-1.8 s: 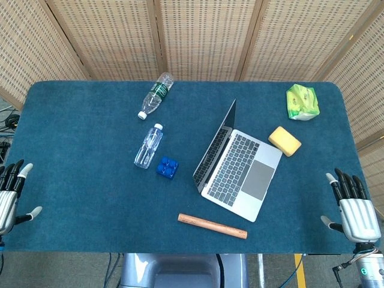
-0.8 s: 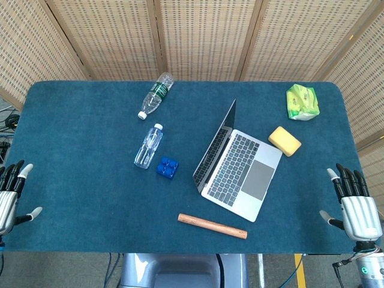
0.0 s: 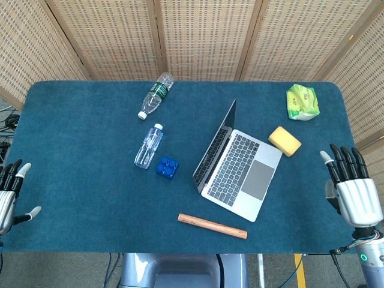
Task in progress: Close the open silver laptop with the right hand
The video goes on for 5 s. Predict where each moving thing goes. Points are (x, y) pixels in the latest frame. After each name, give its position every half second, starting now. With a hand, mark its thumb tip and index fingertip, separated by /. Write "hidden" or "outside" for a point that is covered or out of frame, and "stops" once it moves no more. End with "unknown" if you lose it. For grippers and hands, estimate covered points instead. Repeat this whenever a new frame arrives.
left robot hand: (40, 207)/(30, 164) (42, 208)/(33, 164) (45, 208)/(37, 165) (46, 207)/(37, 165) (44, 207)/(36, 164) (45, 208)/(37, 165) (46, 208)/(39, 165) (46, 208)/(40, 165) (47, 208)/(41, 165) (48, 208)/(42, 166) (49, 209)/(44, 166)
right robot hand: (328, 182)/(322, 152) (306, 170)/(290, 141) (277, 165)/(259, 138) (252, 163)/(232, 140) (234, 163)/(213, 144) (226, 166)/(205, 149) (218, 169)/(196, 153) (214, 170)/(192, 154) (218, 168)/(197, 153) (223, 166)/(204, 151) (231, 163)/(214, 148)

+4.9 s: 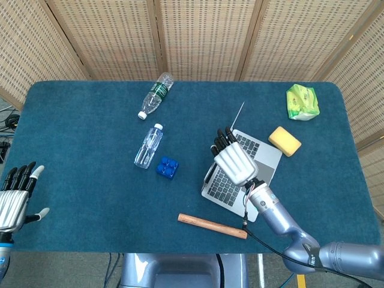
left robot hand: (49, 209)/(43, 166) (50, 209)/(45, 167) (51, 210)/(47, 167) stops
right robot hand: (229, 164)/(212, 148) (237, 162)/(220, 147) (245, 160)/(230, 144) (249, 160)/(235, 143) (258, 159)/(246, 142) (265, 160)/(254, 144) (270, 162)/(261, 146) (273, 167)/(265, 152) (274, 172)/(266, 157) (272, 176)/(265, 162) (271, 178)/(264, 164)

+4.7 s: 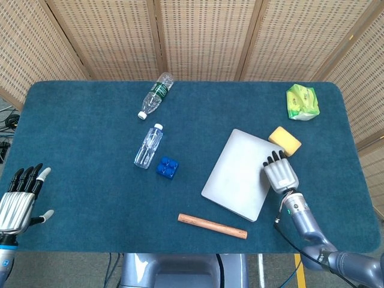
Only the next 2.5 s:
right robot hand: (272, 177)/(264, 163) (271, 179)/(264, 166) (274, 176)/(266, 163) (278, 174)/(269, 158) (291, 183)/(285, 152) (308, 205)/(309, 166)

